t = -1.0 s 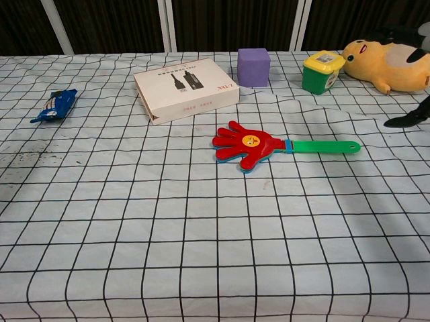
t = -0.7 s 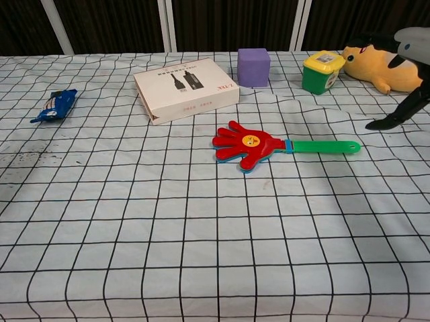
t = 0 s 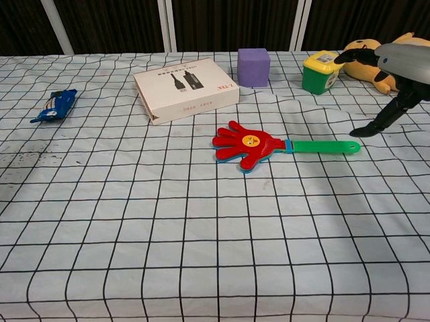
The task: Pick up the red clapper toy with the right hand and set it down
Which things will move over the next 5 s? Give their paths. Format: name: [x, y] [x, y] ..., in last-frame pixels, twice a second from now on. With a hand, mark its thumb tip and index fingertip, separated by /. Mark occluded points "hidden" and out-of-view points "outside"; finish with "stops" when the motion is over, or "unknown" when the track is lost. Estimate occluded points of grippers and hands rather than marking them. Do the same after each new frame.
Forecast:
red hand-shaped clapper toy with green handle: [269, 146] [269, 146] [269, 146] [269, 146] [269, 146] [269, 147] [267, 143] [263, 130] [261, 115] [255, 17] [262, 70]
right robot hand: [349, 134]/[334, 62] [329, 138]/[316, 97] [299, 144]/[292, 117] [284, 152]/[280, 131] [280, 154]/[278, 135] [279, 152]/[279, 142] [277, 148]/[278, 136] [275, 131]/[277, 119] [273, 117]/[275, 105] [262, 23]/[266, 11] [281, 74]/[279, 62]

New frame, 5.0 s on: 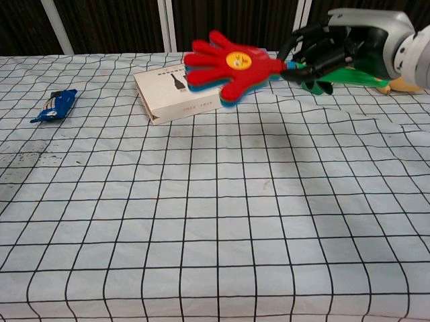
red hand-shaped clapper toy with green handle: [262, 70] [292, 100] [296, 3] [332, 84] [364, 40] [361, 23] [321, 54] [334, 65] [333, 29] [329, 78] [330, 138]
right robot hand: [281, 74]/[279, 62] [309, 98]/[306, 85] [296, 2]/[297, 0] [347, 81]/[345, 69] [348, 32]/[346, 28] [348, 17]/[348, 11] [339, 56]/[339, 43] [351, 64]/[348, 51] [343, 30]/[344, 17] [341, 79]/[341, 66] [347, 132]/[338, 104]

